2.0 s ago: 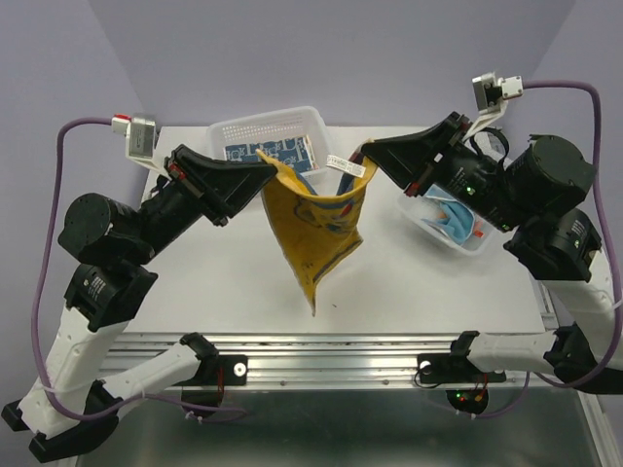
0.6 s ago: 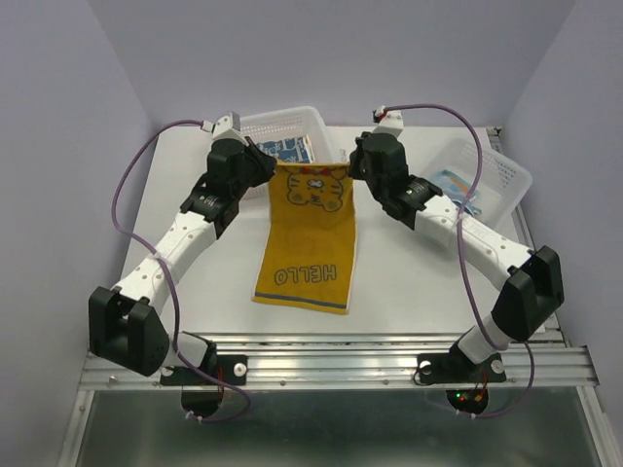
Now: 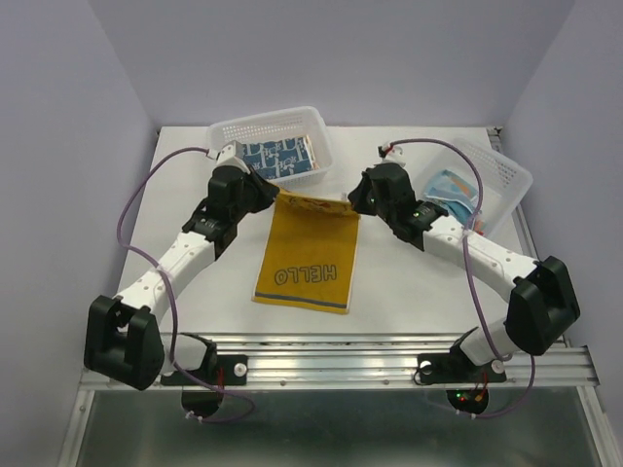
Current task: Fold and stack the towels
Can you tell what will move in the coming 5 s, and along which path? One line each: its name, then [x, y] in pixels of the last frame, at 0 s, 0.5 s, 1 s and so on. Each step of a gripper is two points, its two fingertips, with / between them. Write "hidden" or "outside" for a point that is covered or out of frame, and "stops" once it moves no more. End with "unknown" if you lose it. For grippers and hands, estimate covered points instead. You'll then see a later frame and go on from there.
robot's left gripper: [276, 188]/[276, 188] [271, 237]/[271, 237] [268, 250]/[268, 250] [267, 264]/[267, 264] [263, 287]/[273, 279] [248, 278]/[269, 261] [259, 241]/[280, 231] [268, 228]/[278, 224] [269, 228]/[279, 224] [271, 225]/[280, 221] [272, 223]/[281, 219]
robot's right gripper: [352, 194]/[352, 194] [342, 250]/[342, 250] [339, 262]/[339, 262] [335, 274]/[335, 274] [332, 294]/[345, 295] [330, 286]/[356, 285] [347, 242]/[377, 246] [353, 237]/[376, 240] [354, 239]/[373, 240] [354, 231]/[368, 231] [358, 228]/[358, 228]

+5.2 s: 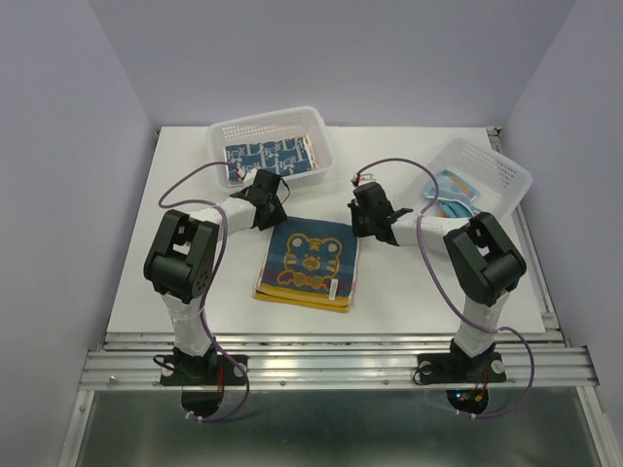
yellow and navy tiger towel: [308, 265] [308, 264] [307, 263] [306, 270] [306, 278] [305, 285] stops
robot's left gripper: [272, 223]/[282, 219] [272, 221]/[282, 216] [279, 218]/[279, 218] [275, 230]/[275, 230] [270, 244]/[270, 244] [264, 261]/[264, 261] [265, 275]/[265, 275] [249, 295]/[270, 280] [249, 291]/[273, 275] [259, 292]/[282, 282] [268, 287]/[272, 286]
robot's right gripper: [356, 226]/[356, 226] [355, 225]/[355, 225] [354, 227]/[354, 227] [352, 232]/[352, 232] [345, 255]/[345, 255] [344, 285]/[344, 285] [346, 300]/[346, 300] [336, 309]/[350, 301] [337, 305]/[357, 292] [341, 306]/[362, 294] [342, 304]/[362, 291]

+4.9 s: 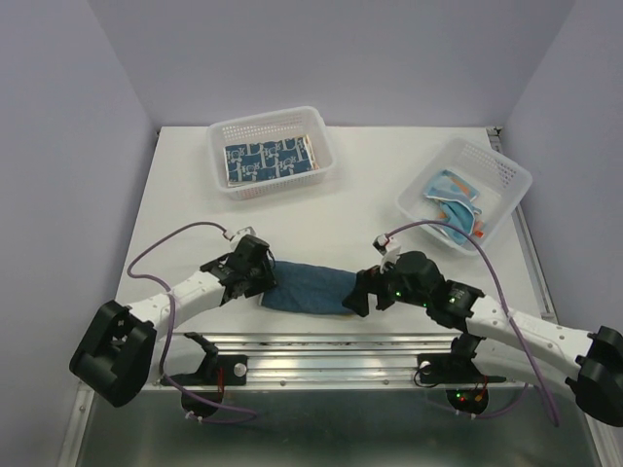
yellow and navy tiger towel: [308, 288] [314, 289] [332, 267] [334, 216] [328, 170] [295, 146] [294, 139] [293, 137] [285, 140] [276, 148] [274, 150]
robot's left gripper: [264, 287]/[276, 283] [275, 285]/[276, 285] [304, 237]/[306, 237] [326, 180]/[328, 180] [307, 127]/[309, 128] [261, 111]/[263, 110] [275, 113]/[277, 113] [276, 106]/[278, 106] [250, 114]/[252, 113] [239, 137]/[240, 136] [237, 148]/[239, 147]
robot's right gripper: [341, 304]/[362, 291] [344, 301]/[364, 288] [357, 276]/[380, 264] [367, 271]/[392, 262] [371, 268]/[396, 261] [372, 267]/[398, 260] [373, 266]/[399, 259] [375, 263]/[402, 258] [373, 265]/[400, 259] stops

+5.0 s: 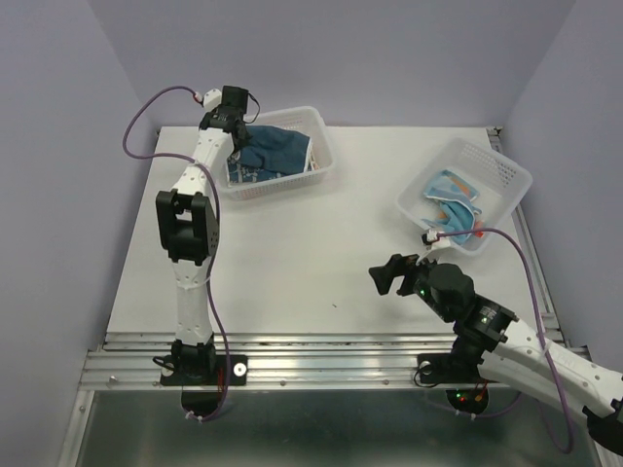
yellow and navy tiger towel: [274, 150] [278, 149] [273, 153] [267, 157] stops
light blue polka-dot towel: [453, 205] [453, 205] [453, 205] [453, 205] [453, 205] [453, 205] hidden [453, 205] [447, 202] [418, 186] [279, 192]
robot's left gripper: [237, 148]/[239, 147] [250, 139]/[251, 138] [242, 146]/[244, 145] [221, 161]/[242, 148] [229, 135]/[260, 123] [233, 157]/[261, 146] [233, 158]/[260, 146] [230, 172]/[260, 163] [238, 195]/[266, 183] [241, 214]/[268, 201] [226, 232]/[250, 214]
robot's right gripper: [370, 267]/[397, 262] [367, 266]/[394, 261] [366, 267]/[393, 262] [366, 267]/[393, 262] [373, 260]/[402, 259] [398, 254]/[429, 262] [414, 210]/[448, 224] [433, 222]/[462, 232] [445, 229]/[445, 229] [430, 160]/[430, 160] [281, 127]/[281, 127]

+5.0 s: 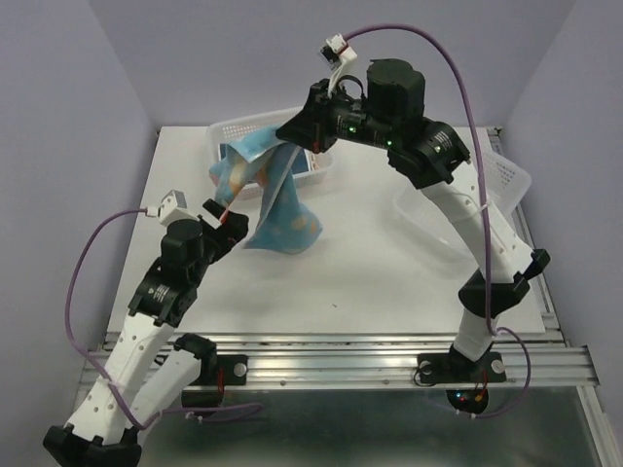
light blue polka-dot towel: [270, 193] [316, 253] [337, 261] [337, 261] [339, 261] [339, 262] [335, 265] [334, 265] [328, 254] [316, 232] [319, 246]
robot's left gripper: [221, 236]/[245, 217] [211, 251]/[234, 229] [226, 263]/[251, 243] [229, 269]/[252, 250] [245, 267]/[268, 252] [263, 276]/[286, 264] [278, 296]/[293, 290] [287, 293]/[288, 292] [297, 252]/[297, 252] [289, 181]/[289, 181] [265, 208]/[265, 208]
robot's right gripper: [279, 129]/[279, 129] [372, 230]/[384, 231] [319, 245]/[348, 239] [295, 238]/[309, 234] [327, 235]/[327, 235] [363, 280]/[363, 280] [361, 282]/[361, 282] [361, 280]/[361, 280] [363, 266]/[363, 266] [374, 195]/[374, 195] [372, 225]/[372, 225]

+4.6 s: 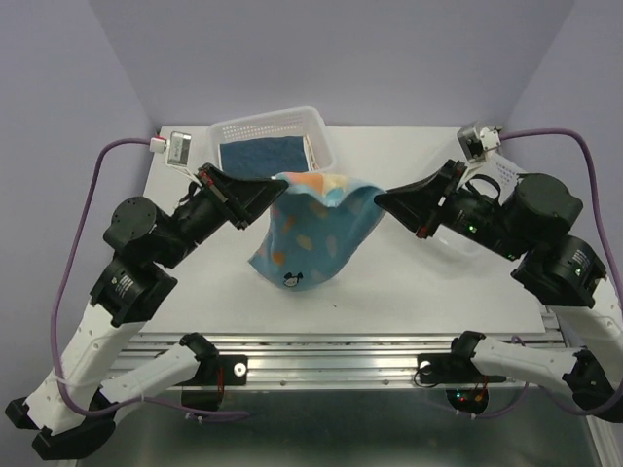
light blue polka-dot towel: [314, 229] [319, 249] [322, 260] [317, 242] [318, 249] [317, 262] [317, 272] stops
robot's left gripper: [286, 181]/[286, 181] [265, 209]/[265, 209] [287, 180]/[287, 180] [275, 167]/[275, 167] [279, 169]/[279, 169] [275, 208]/[275, 208] [273, 255]/[273, 255] [275, 278]/[275, 278] [270, 299]/[271, 299] [255, 293]/[276, 277] [261, 247]/[281, 236]
robot's right gripper: [374, 195]/[374, 195] [372, 224]/[372, 224] [368, 168]/[368, 168] [369, 156]/[369, 156] [359, 170]/[359, 170] [359, 226]/[359, 226] [354, 268]/[354, 268] [354, 287]/[354, 287] [355, 311]/[361, 308] [348, 306]/[368, 295] [352, 252]/[380, 249]

